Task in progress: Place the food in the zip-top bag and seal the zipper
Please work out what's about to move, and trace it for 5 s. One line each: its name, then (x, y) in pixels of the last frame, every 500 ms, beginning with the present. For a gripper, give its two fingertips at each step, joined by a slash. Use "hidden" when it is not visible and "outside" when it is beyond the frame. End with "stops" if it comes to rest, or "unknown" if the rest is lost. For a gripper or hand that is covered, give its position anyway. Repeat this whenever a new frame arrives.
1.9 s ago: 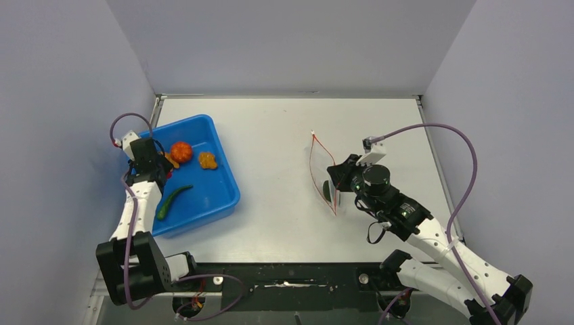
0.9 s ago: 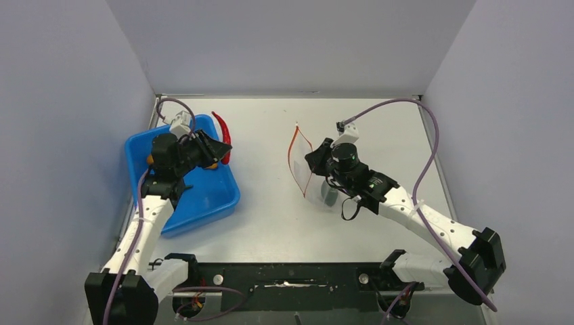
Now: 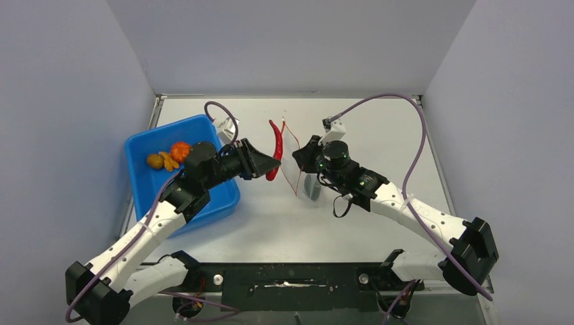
clear zip-top bag with red zipper: (300, 164) (288, 163) (284, 166) (283, 168) (283, 169) (282, 170) (280, 170) (284, 169) (291, 169) (298, 168) (310, 164)
red chili pepper: (277, 150) (282, 168) (277, 167) (276, 167) (278, 170) (279, 174) (280, 177) (286, 180) (293, 181) (300, 183) (310, 179)
dark green avocado: (312, 187) (299, 181) (298, 183) (298, 184) (299, 184) (298, 184) (296, 183) (297, 182) (301, 183) (304, 184) (316, 183)
robot's left gripper: (275, 162)/(280, 161) (279, 179)/(284, 177) (274, 179)/(280, 177) (272, 175)/(281, 171) (269, 173)/(280, 169) (259, 173)/(268, 170) (264, 172)/(266, 172) (271, 170)/(272, 169) (274, 171)/(280, 169) (248, 165)/(266, 162) (205, 159)/(225, 152)
robot's right gripper: (294, 154)/(295, 154) (288, 152)/(289, 151) (283, 157)/(284, 156) (278, 162)/(280, 162) (279, 163)/(280, 163) (279, 164)/(280, 163) (280, 163)/(281, 163) (301, 152)/(303, 152) (307, 152)/(308, 151) (307, 156)/(309, 155) (323, 151)/(325, 151)

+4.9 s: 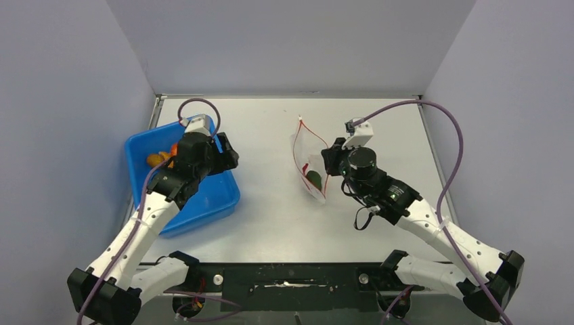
clear zip-top bag with red zipper: (310, 162) (307, 173) stops
red chili pepper: (309, 176) (315, 189) (318, 189) (318, 188) (317, 187) (313, 184) (308, 181) stops
orange fried nugget: hidden (207, 161) (207, 161) (207, 161) (207, 161) (207, 161) (207, 162) (206, 162) (205, 162) (202, 156) (199, 149)
dark green avocado: (313, 180) (326, 191) (327, 191) (327, 190) (325, 190) (322, 188) (318, 186) stops
robot's left gripper: (217, 160)/(237, 155) (192, 171)/(206, 162) (192, 170)/(203, 162) (196, 162)/(204, 156) (198, 163)/(212, 153) (200, 167)/(215, 158) (196, 172)/(210, 166) (195, 170)/(211, 164) (200, 168)/(210, 165) (204, 170)/(209, 168) (199, 169)/(204, 166)
robot's right gripper: (323, 151)/(324, 151) (308, 162)/(309, 162) (304, 161)/(306, 160) (305, 160)/(307, 160) (306, 159)/(308, 158) stops

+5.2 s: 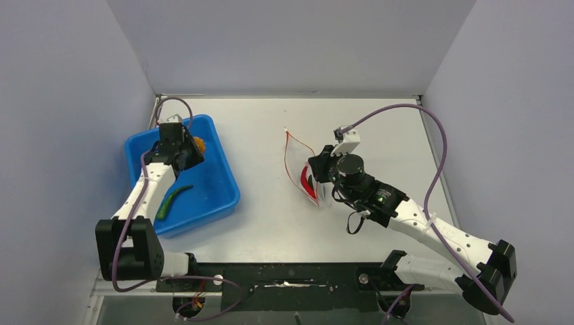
clear zip-top bag with red zipper: (306, 171) (300, 171) (297, 169) (287, 167) (283, 170) (284, 171) (289, 171) (294, 169) (306, 167) (304, 171) (303, 171)
red chili pepper: (306, 183) (304, 187) (302, 186) (289, 178) (287, 182) (288, 184) (292, 184) (297, 185) (305, 186) (299, 190) (299, 191)
orange fried nugget: (197, 146) (215, 140) (247, 152) (273, 165) (278, 167) (281, 170) (287, 170) (294, 170) (305, 169) (298, 171) (298, 173)
dark green avocado: (315, 185) (316, 190) (314, 189) (303, 186) (301, 188) (303, 189) (303, 187) (303, 187) (313, 186) (307, 189) (307, 189)
robot's left gripper: (197, 160)/(202, 158) (219, 154)/(223, 152) (246, 165)/(249, 164) (275, 184)/(278, 182) (278, 182)/(281, 179) (276, 182)/(282, 176) (265, 168)/(278, 163) (227, 164)/(253, 161) (181, 164)/(209, 155) (164, 174)/(187, 162) (165, 163)/(187, 150)
robot's right gripper: (310, 159)/(311, 159) (301, 161)/(303, 161) (294, 158)/(295, 157) (287, 153)/(289, 153) (283, 159)/(285, 159) (286, 159)/(288, 159) (293, 160)/(294, 159) (301, 157)/(303, 157) (315, 155)/(317, 156) (313, 159)/(315, 159) (312, 159)/(314, 159)

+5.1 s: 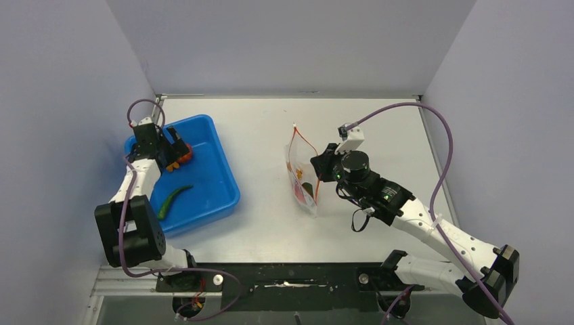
small orange pumpkin: (181, 152) (181, 152) (181, 152) (181, 153) (180, 152) (183, 146) (198, 152) (222, 150) (248, 151) (269, 151) (277, 151)
robot's left gripper: (165, 163)/(186, 149) (165, 161)/(186, 149) (167, 159)/(187, 146) (170, 159)/(189, 148) (171, 158)/(188, 148) (174, 155)/(190, 144) (189, 157)/(206, 150) (208, 154)/(225, 150) (243, 154)/(255, 154) (264, 153)/(273, 156) (272, 152)/(280, 155)
robot's right gripper: (312, 159)/(314, 159) (312, 160)/(313, 159) (311, 160)/(312, 160) (311, 160)/(312, 160) (310, 161)/(312, 160) (309, 162)/(311, 162) (306, 162)/(307, 162) (303, 160)/(305, 160) (301, 160)/(302, 160) (299, 159)/(300, 159) (296, 159)/(298, 159)

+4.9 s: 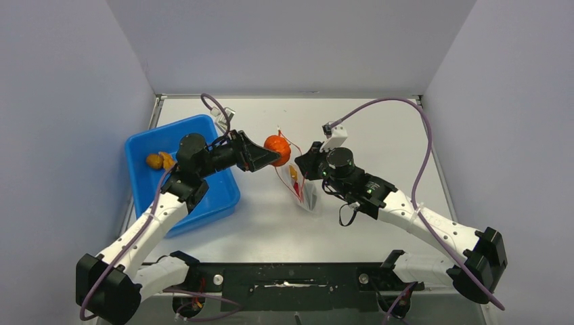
clear zip-top bag with red zipper: (295, 173) (293, 175) (293, 176) (293, 176) (293, 176) (293, 176) (293, 174) (292, 170) (294, 170) (307, 161) (312, 174)
orange fried nugget: (293, 174) (292, 175) (291, 174) (291, 174) (291, 174) (292, 173) (292, 172) (291, 171) (295, 170) (296, 161) (310, 173)
small orange pumpkin: (277, 150) (279, 157) (278, 160) (278, 161) (278, 161) (284, 167) (301, 183) (298, 181) (302, 181) (306, 169) (322, 184)
dark green avocado: (309, 197) (306, 197) (308, 197) (308, 197) (308, 197) (308, 197) (309, 198) (304, 195) (307, 195) (308, 183) (329, 199)
robot's left gripper: (271, 152)/(280, 154) (273, 157)/(284, 159) (270, 162)/(284, 163) (269, 162)/(284, 164) (268, 162)/(284, 164) (267, 161)/(283, 163) (267, 160)/(285, 162) (263, 154)/(281, 156) (274, 158)/(276, 158) (288, 149)/(289, 149) (280, 155)/(291, 156)
robot's right gripper: (296, 159)/(298, 159) (296, 159)/(297, 158) (296, 158)/(297, 158) (296, 158)/(297, 158) (296, 158)/(297, 158) (296, 158)/(297, 158) (296, 158)/(297, 158) (301, 156)/(302, 156) (304, 154)/(305, 154) (330, 146)/(331, 146) (323, 158)/(324, 158)

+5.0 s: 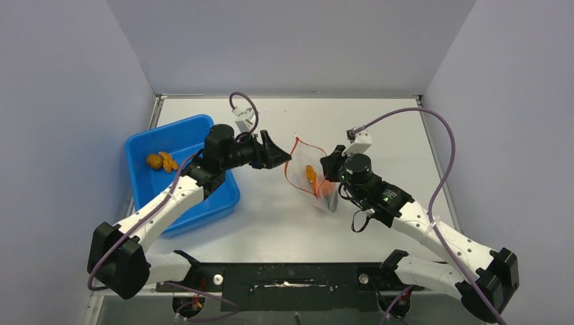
orange fried nugget: (311, 174) (310, 174) (306, 175) (303, 175) stops
small orange pumpkin: (323, 185) (323, 183) (318, 183) (314, 183) (312, 183) stops
dark green avocado: (330, 200) (328, 199) (326, 199) (323, 199) (321, 198) stops
robot's left gripper: (279, 155)/(291, 156) (241, 152)/(261, 151) (182, 153)/(197, 146) (167, 166)/(176, 160) (159, 172)/(169, 166) (163, 170)/(171, 165) (167, 166)/(175, 161) (168, 164)/(176, 159) (175, 165)/(183, 161) stops

